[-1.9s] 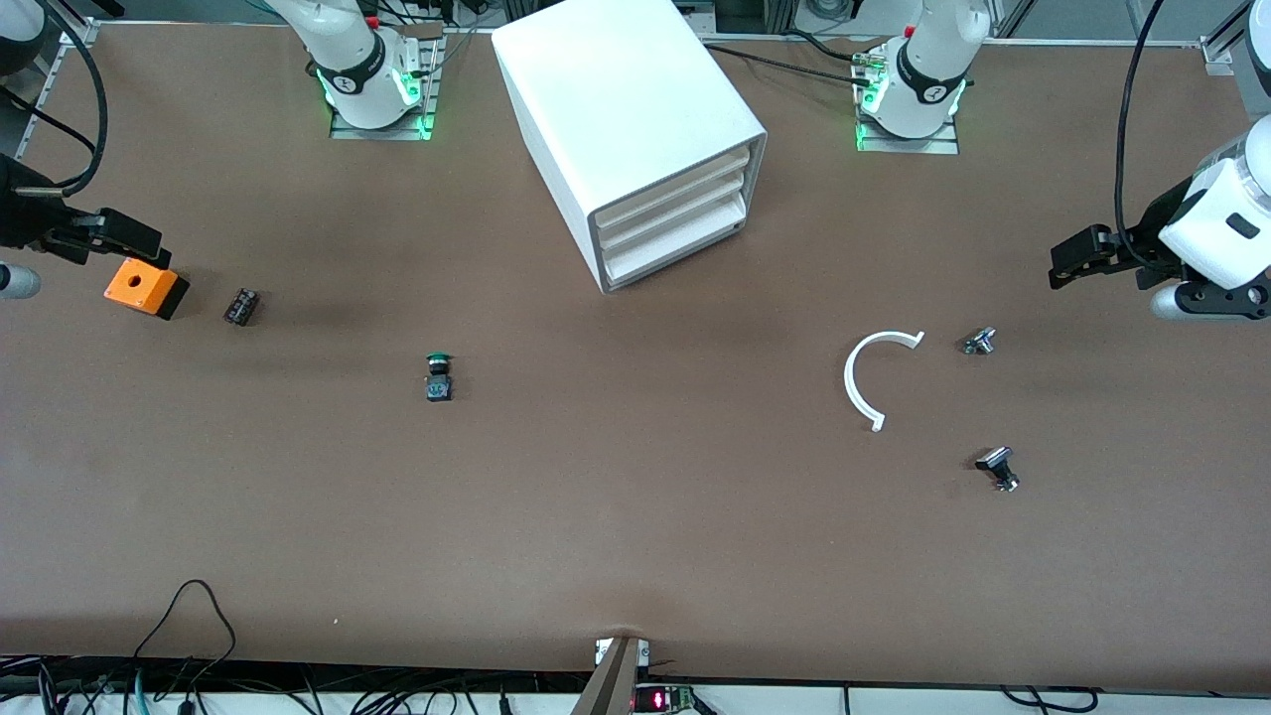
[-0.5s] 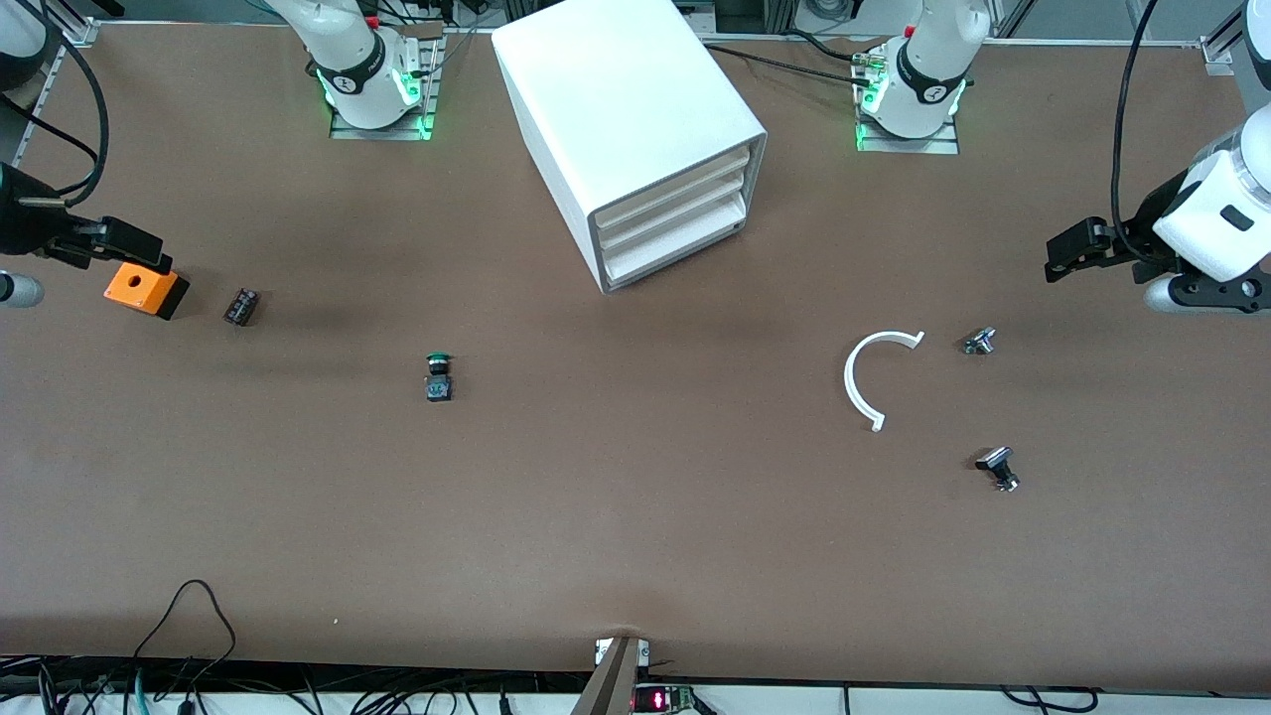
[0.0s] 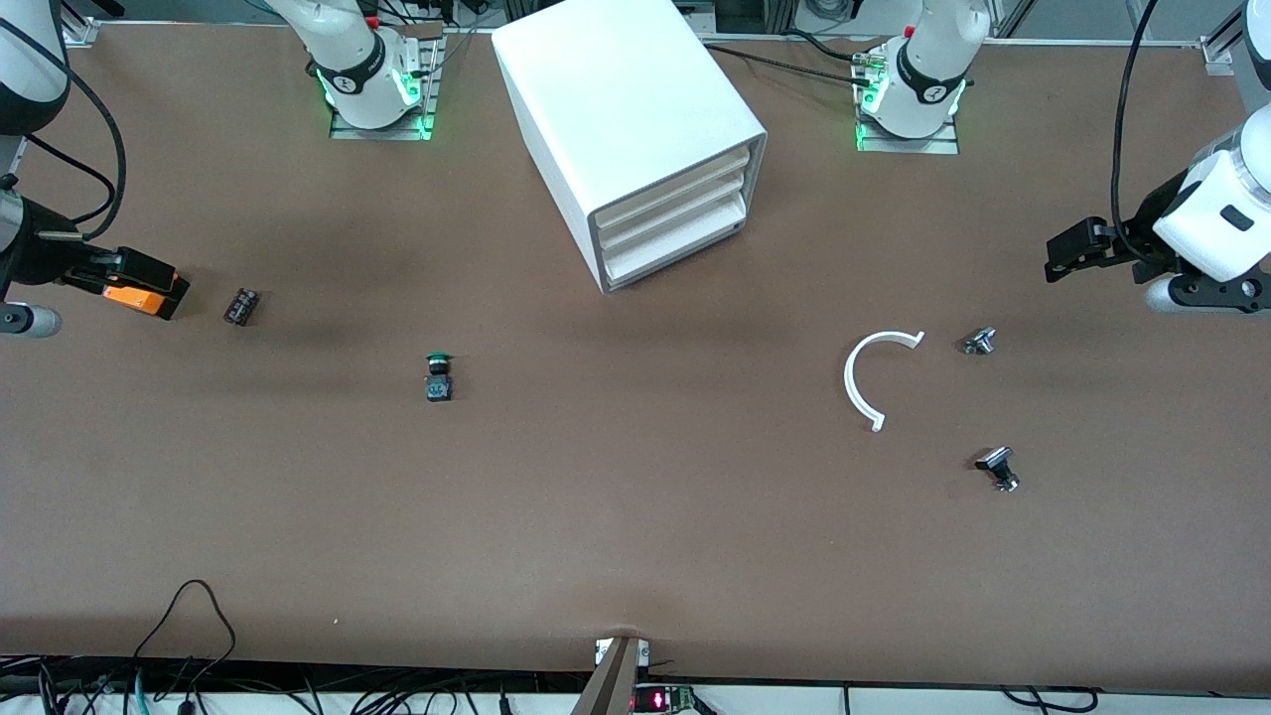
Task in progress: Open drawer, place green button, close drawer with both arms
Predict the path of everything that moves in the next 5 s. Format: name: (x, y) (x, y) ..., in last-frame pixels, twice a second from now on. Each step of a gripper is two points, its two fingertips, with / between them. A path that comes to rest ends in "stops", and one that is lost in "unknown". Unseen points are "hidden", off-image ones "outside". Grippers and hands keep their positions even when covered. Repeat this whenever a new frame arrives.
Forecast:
robot's right gripper: (105, 287)/(176, 293) (127, 299)/(196, 304) (159, 310)/(226, 313) (184, 314)/(251, 314) (201, 318)/(266, 318) (205, 325)/(271, 325) (237, 341)/(300, 340) (280, 342)/(343, 343) (293, 349)/(352, 354) (323, 348)/(379, 352) (356, 342)/(411, 342)

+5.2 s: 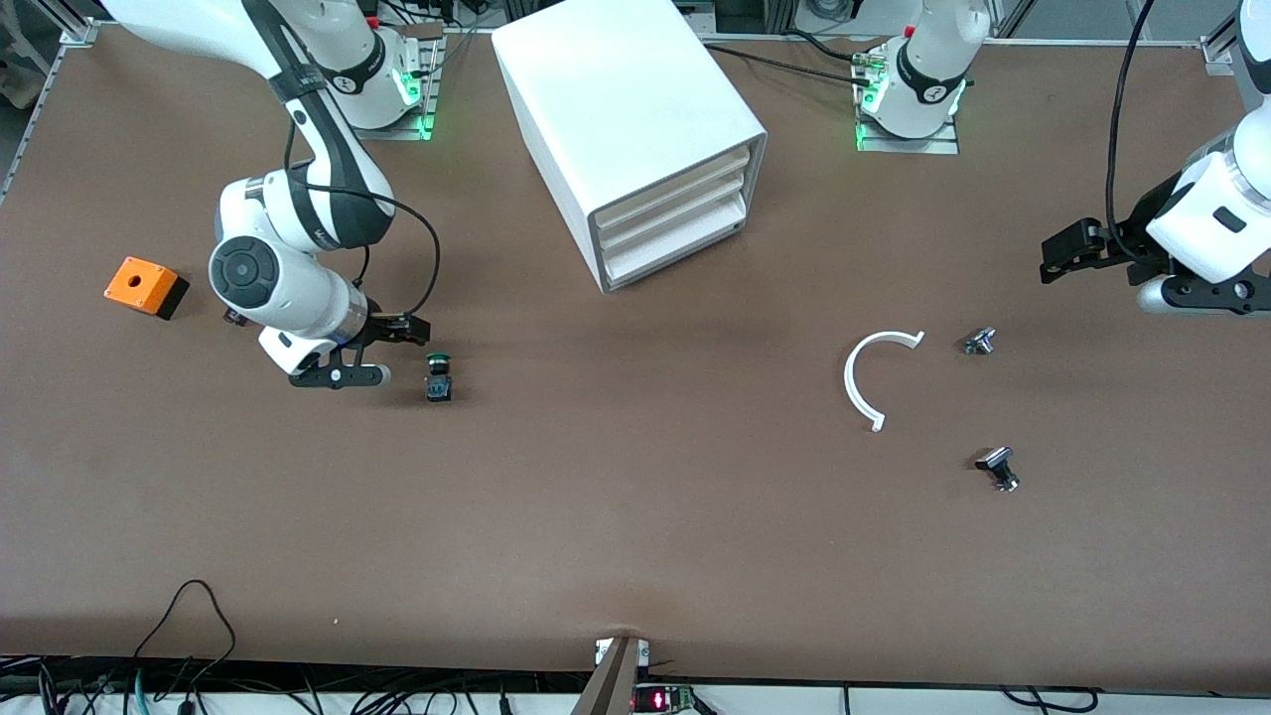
robot's left gripper: (1045, 275)/(1126, 278) (1045, 276)/(1125, 279) (1040, 283)/(1119, 285) (1039, 283)/(1118, 286) (1037, 284)/(1115, 286) (1005, 303)/(1076, 305) (933, 301)/(993, 306) (842, 298)/(889, 302) (770, 273)/(811, 275) (721, 258)/(752, 262) (697, 240)/(725, 249)
robot's right gripper: (364, 341)/(418, 340) (393, 349)/(446, 346) (404, 371)/(455, 367) (404, 387)/(456, 382) (409, 388)/(459, 384) (415, 390)/(459, 386) (419, 390)/(456, 387) (426, 392)/(450, 390) (426, 396)/(448, 395) (424, 405)/(446, 403) (406, 415)/(429, 414)

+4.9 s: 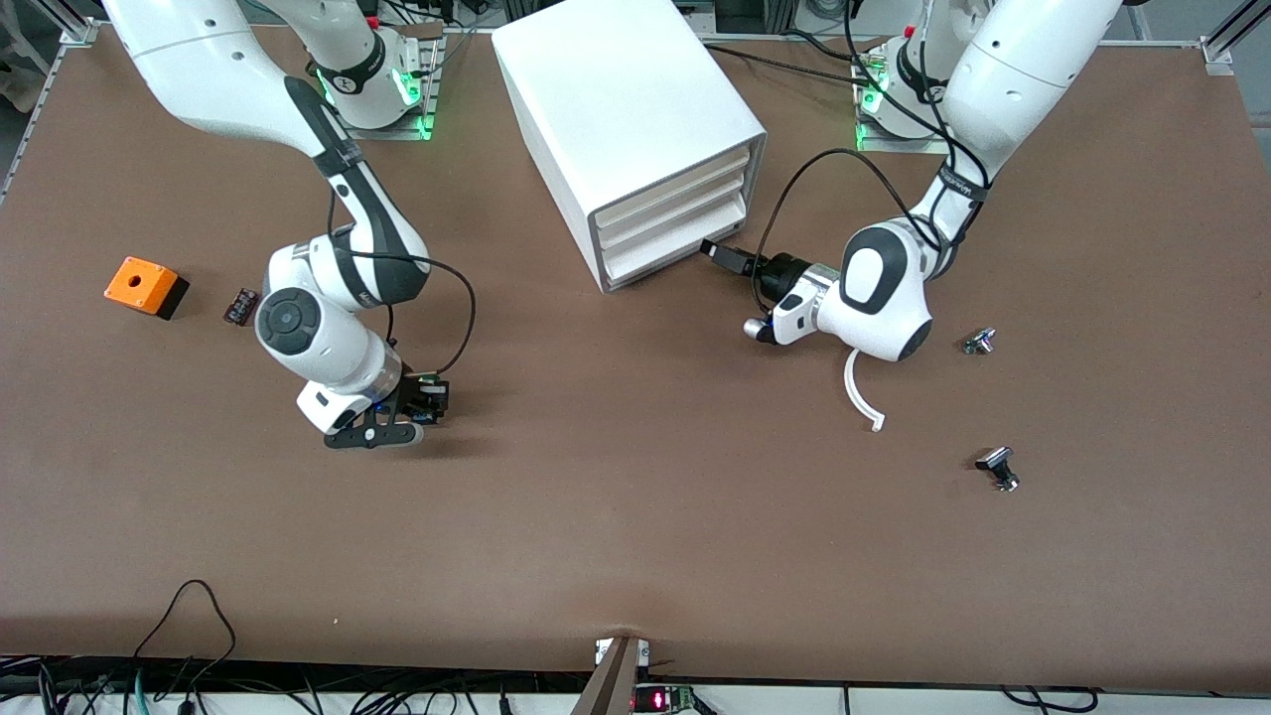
green push button: (429, 393) (414, 393) (437, 388) (470, 373) (487, 368) (497, 366) (528, 358) (578, 342) (628, 327) (672, 309) (699, 295)
white drawer: (643, 193) (643, 193) (643, 193) (674, 233) (690, 258) (700, 275) stops
robot's left gripper: (702, 245)/(730, 253) (683, 221)/(709, 229) (683, 219)/(695, 222) (705, 259)/(711, 262) (745, 308)/(750, 309) (751, 336)/(771, 341) (859, 375)/(905, 399) (993, 338)/(1057, 370) (1080, 302)/(1159, 329) (1084, 303)/(1167, 324) (1087, 304)/(1170, 324)
robot's right gripper: (413, 414)/(437, 412) (399, 415)/(423, 416) (419, 402)/(441, 410) (453, 382)/(475, 394) (457, 380)/(478, 395) (460, 381)/(483, 394) (513, 370)/(534, 384) (564, 351)/(585, 366) (601, 337)/(621, 353) (645, 312)/(664, 329) (672, 292)/(689, 309)

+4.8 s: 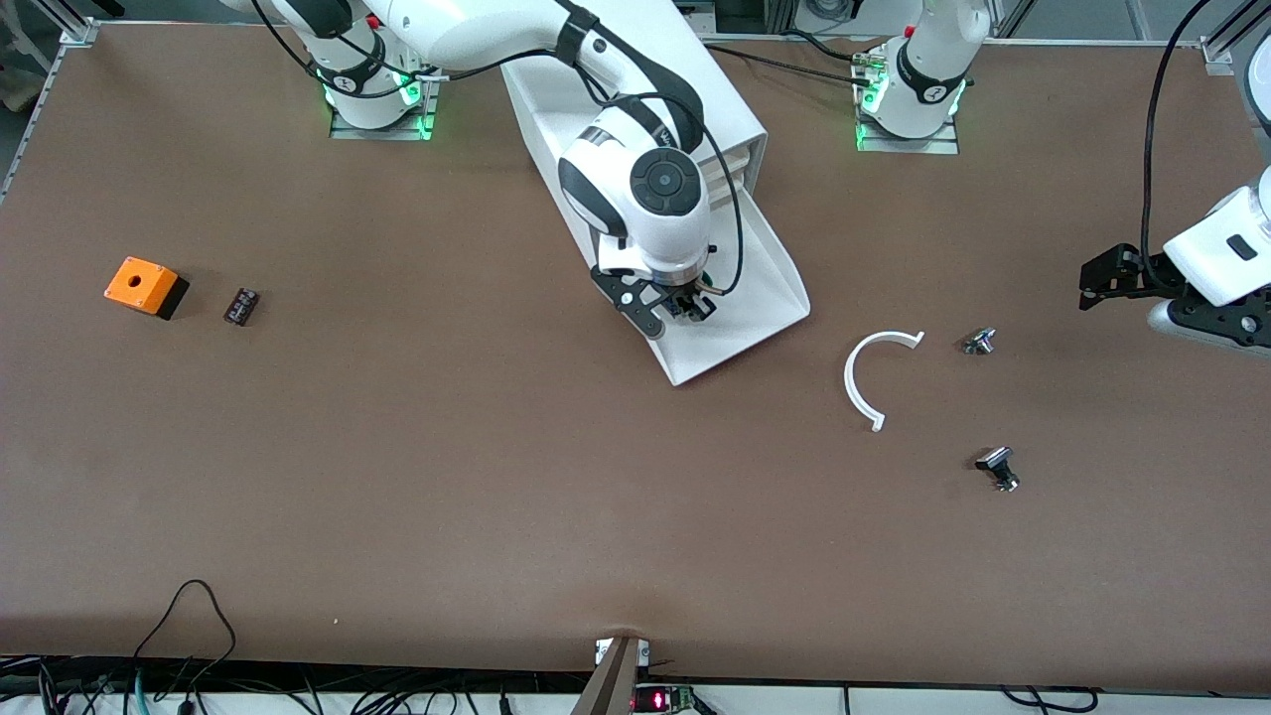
robot's left gripper: (1085, 304)/(1168, 324) (1088, 304)/(1171, 323) (1087, 303)/(1170, 323) (1084, 302)/(1166, 322) (1074, 307)/(1155, 321) (1071, 310)/(1150, 319) (1040, 318)/(1110, 326) (952, 347)/(1012, 344) (823, 376)/(876, 364) (769, 378)/(816, 361) (729, 356)/(773, 336)
robot's right gripper: (667, 294)/(684, 311) (675, 294)/(691, 311) (683, 287)/(698, 303) (681, 292)/(697, 309) (666, 290)/(700, 329) (648, 296)/(684, 343) (601, 304)/(633, 358) (545, 319)/(579, 374) (494, 316)/(533, 369) (459, 321)/(504, 369) (399, 336)/(453, 376)

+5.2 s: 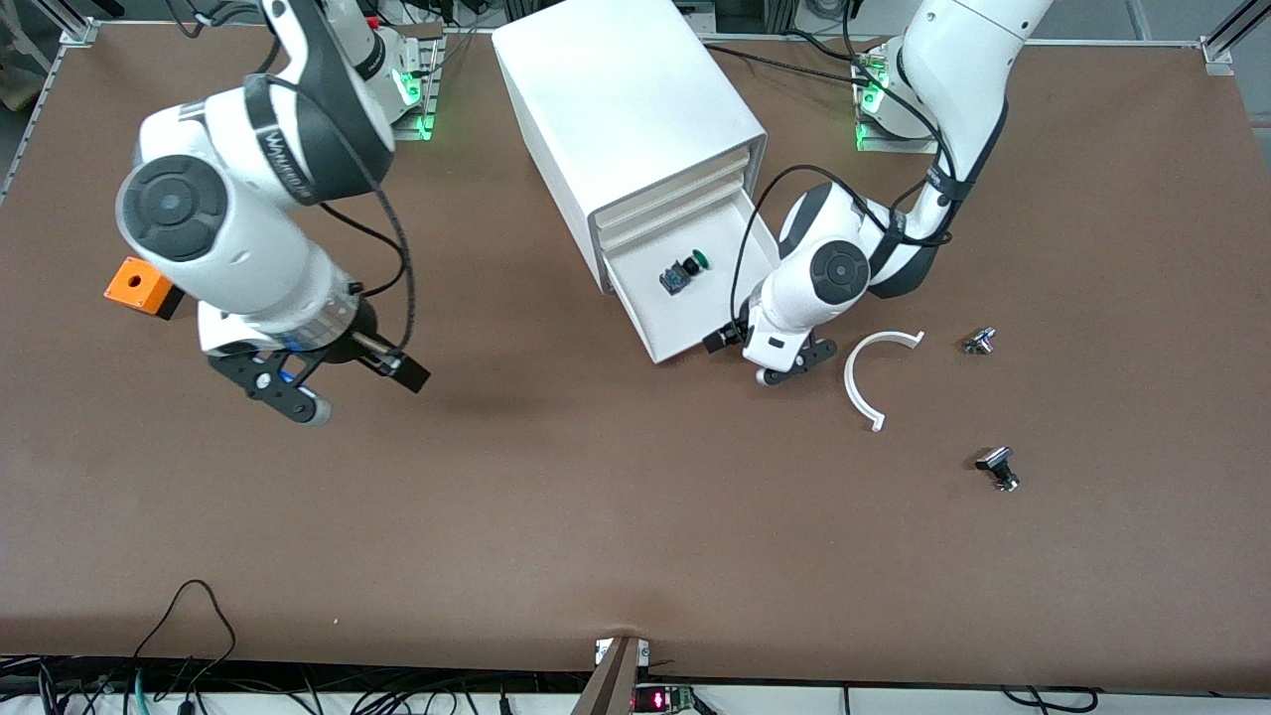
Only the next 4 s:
green push button: (683, 272) (649, 224) hidden hidden hidden hidden hidden hidden hidden
white drawer: (689, 264) (656, 210) (644, 194) stops
robot's left gripper: (714, 345)/(758, 323) (677, 293)/(723, 277) (669, 251)/(716, 238) (713, 311)/(761, 294) (846, 336)/(906, 337) (975, 278)/(1046, 283) (1027, 279)/(1101, 282) (1042, 290)/(1121, 294) (1045, 288)/(1125, 298)
robot's right gripper: (361, 345)/(417, 382) (293, 359)/(356, 384) (207, 361)/(277, 373) (117, 323)/(193, 325) (83, 308)/(160, 312) (67, 289)/(145, 295) stops

